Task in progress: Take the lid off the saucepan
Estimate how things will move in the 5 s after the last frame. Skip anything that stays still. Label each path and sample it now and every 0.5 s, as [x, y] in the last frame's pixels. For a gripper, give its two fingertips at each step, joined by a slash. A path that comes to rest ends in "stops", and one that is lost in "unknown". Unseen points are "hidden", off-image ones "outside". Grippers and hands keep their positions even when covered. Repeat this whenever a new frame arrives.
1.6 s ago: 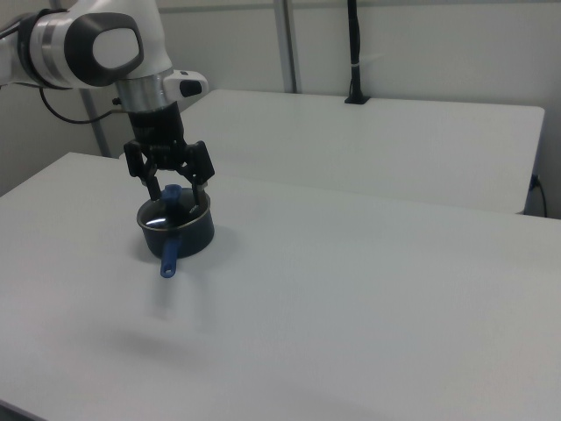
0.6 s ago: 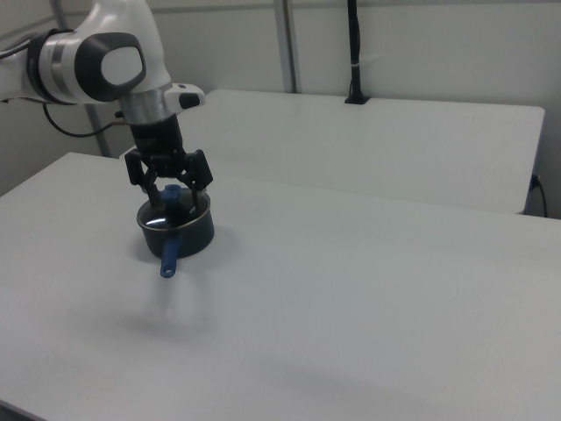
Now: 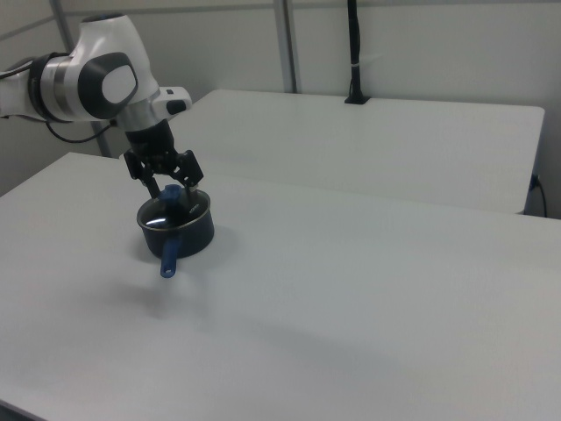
glass lid with blue knob: [174, 208] [174, 208] [174, 208] [173, 208] [172, 207] [171, 206] [171, 205] [170, 205] [172, 204] [182, 199] [192, 195]
gripper: [194, 201]/[159, 197] [188, 202]/[155, 196] [189, 198]/[159, 191] [179, 191]/[152, 181] [186, 196]/[161, 184] [192, 185]/[165, 175] [189, 191]/[157, 187] [180, 193]/[150, 190] [177, 195]/[156, 193] [174, 190]/[154, 188] [174, 181]/[153, 179]

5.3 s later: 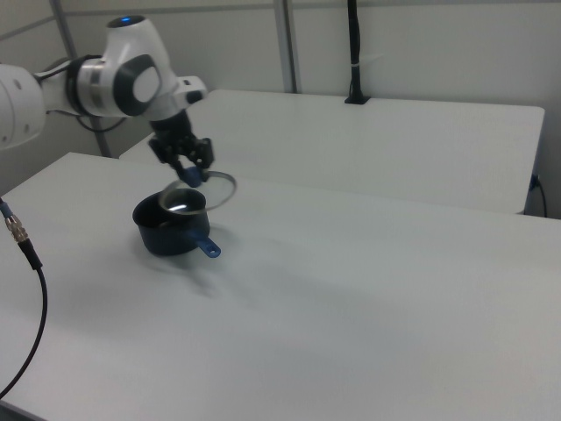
glass lid with blue knob: [198, 192] [234, 223] [269, 253] [271, 276] [251, 292] [237, 303] [223, 315] [215, 322] stops
gripper: [206, 180]/[185, 178] [260, 202]/[238, 200] [294, 236]/[270, 233] [290, 270]/[265, 266] [253, 283]/[228, 280] [229, 299]/[203, 297] [228, 304]/[201, 304] [224, 311]/[197, 312] [225, 310]/[191, 312] [230, 275]/[191, 272] [208, 214]/[168, 209]

